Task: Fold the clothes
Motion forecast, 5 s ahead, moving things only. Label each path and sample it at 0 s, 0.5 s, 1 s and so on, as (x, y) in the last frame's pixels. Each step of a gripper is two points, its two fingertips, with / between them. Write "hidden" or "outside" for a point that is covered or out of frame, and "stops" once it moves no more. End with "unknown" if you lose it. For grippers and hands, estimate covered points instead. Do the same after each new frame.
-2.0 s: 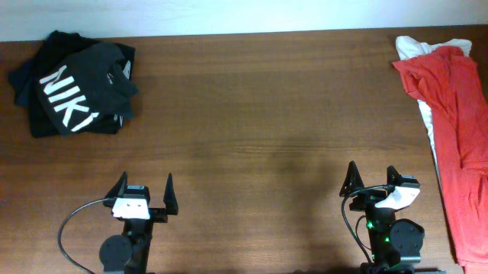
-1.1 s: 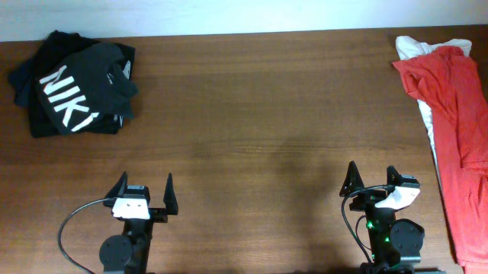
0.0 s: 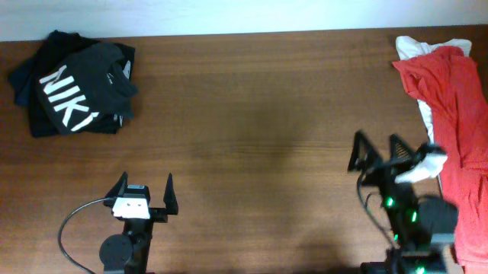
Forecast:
red printed t-shirt: (461, 142) (461, 142) (452, 139) (429, 129) (406, 120) (353, 117) (255, 124) (249, 124) stops
robot's right gripper: (359, 132)/(391, 136) (482, 107)/outside (469, 158)/(486, 179) (466, 160)/(475, 171) (486, 127)/(486, 127) (214, 96)/(215, 95) (260, 96)/(300, 96) (308, 111)/(338, 115) (294, 128)/(298, 128) (280, 133)/(306, 135) (304, 131)/(307, 131)

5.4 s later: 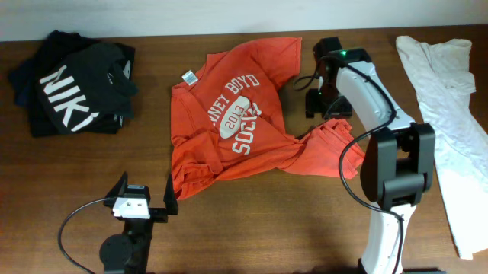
red printed t-shirt: (249, 124) (249, 124) (249, 124) (249, 123) (249, 125) (256, 131) (258, 134) (258, 134) (258, 134) (258, 134) (254, 136)
robot's left gripper: (127, 174)/(169, 175) (127, 174)/(169, 175) (127, 174)/(169, 175) (127, 174)/(169, 175) (127, 174)/(169, 175) (127, 174)/(169, 175) (157, 168)/(196, 187) (189, 134)/(223, 150) (214, 156)/(248, 161) (212, 164)/(231, 167) (196, 162)/(196, 162)
robot's right gripper: (312, 116)/(334, 117) (308, 124)/(324, 123) (307, 128)/(323, 127) (330, 122)/(330, 122) (358, 155)/(359, 155) (348, 175)/(385, 197) (345, 169)/(380, 191) stops

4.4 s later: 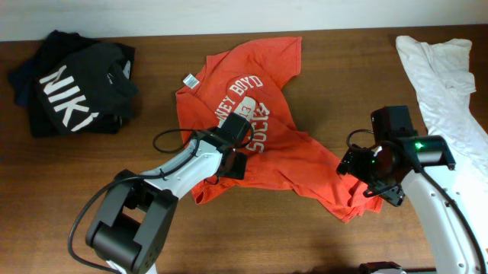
red printed t-shirt: (258, 134) (258, 135) (238, 141) (222, 147) (222, 147) (222, 147) (220, 149) (215, 162) (213, 183) (225, 175) (240, 175)
robot's left gripper: (210, 164)/(235, 168) (207, 161)/(207, 161) (118, 186)/(118, 186) (115, 188)/(115, 188) (114, 187)/(116, 187) (114, 187)/(116, 186) (115, 186)/(115, 186) (66, 187)/(66, 187) (0, 173)/(0, 173) (104, 3)/(104, 3) (119, 68)/(160, 57)
robot's right gripper: (344, 169)/(380, 191) (344, 169)/(380, 191) (336, 169)/(370, 192) (314, 187)/(348, 202) (323, 203)/(341, 209) (326, 208)/(345, 213) (331, 214)/(331, 214) (377, 152)/(378, 153) (433, 118)/(434, 119) (405, 8)/(411, 11) (378, 54)/(421, 71)

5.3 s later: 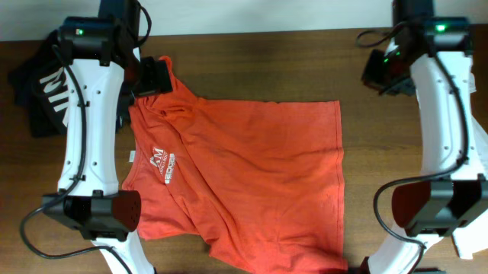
red printed t-shirt: (240, 175) (240, 175) (240, 174) (265, 161) (273, 158) stops
robot's left gripper: (123, 100)/(166, 91) (134, 125)/(173, 118) (136, 122)/(174, 114) (139, 141)/(176, 134) (126, 155)/(168, 145) (133, 195)/(172, 184) (142, 217)/(177, 204) (156, 210)/(156, 210) (154, 184)/(154, 184) stops
robot's right gripper: (371, 86)/(374, 87) (326, 115)/(326, 115) (324, 111)/(324, 111) (386, 101)/(387, 101) (394, 25)/(427, 46) (360, 133)/(404, 149) (344, 182)/(383, 198) (349, 174)/(387, 192) (368, 206)/(400, 237) (341, 232)/(366, 261) (339, 219)/(362, 250)

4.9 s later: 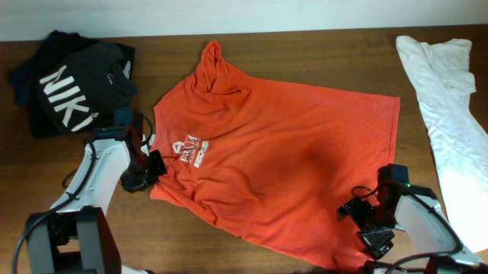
red printed t-shirt: (274, 158) (272, 142) (271, 130) (271, 123) (271, 123) (266, 124) (263, 124) (263, 124) (263, 123) (262, 123) (259, 129)
robot's left gripper: (154, 181)/(154, 181) (152, 176)/(152, 176) (149, 135)/(149, 135) (161, 123)/(163, 122) (192, 138)/(192, 138) (175, 139)/(176, 139) (168, 139)/(173, 137) (168, 140)/(172, 138) (168, 139)/(173, 138) (189, 118)/(190, 118) (169, 131)/(169, 131)
robot's right gripper: (339, 220)/(362, 251) (361, 216)/(362, 218) (376, 169)/(376, 169) (374, 133)/(385, 144) (348, 165)/(378, 184) (345, 172)/(375, 191) (348, 168)/(360, 176) (374, 158)/(374, 158) (382, 150)/(393, 157) (360, 147)/(360, 147) (342, 157)/(342, 157)

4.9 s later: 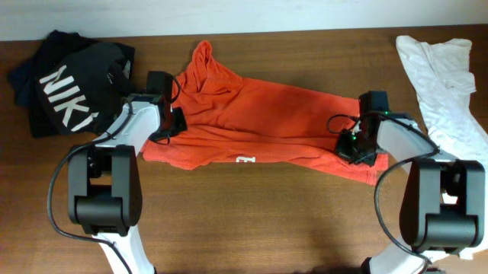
red printed t-shirt: (262, 123) (250, 150) stops
robot's left gripper: (170, 129)/(170, 129) (154, 180)/(154, 180) (162, 118)/(193, 106) (169, 118)/(191, 111) (175, 114)/(187, 110) (174, 100)/(174, 100) (171, 109)/(171, 109) (171, 109)/(171, 109) (169, 105)/(176, 103) (178, 107)/(195, 102) (186, 105)/(186, 105)
robot's right gripper: (342, 157)/(342, 157) (355, 179)/(355, 179) (338, 145)/(370, 158) (319, 147)/(352, 157) (319, 146)/(353, 157) (352, 116)/(385, 132) (345, 99)/(375, 107) (354, 111)/(364, 113) (360, 115)/(360, 115) stops

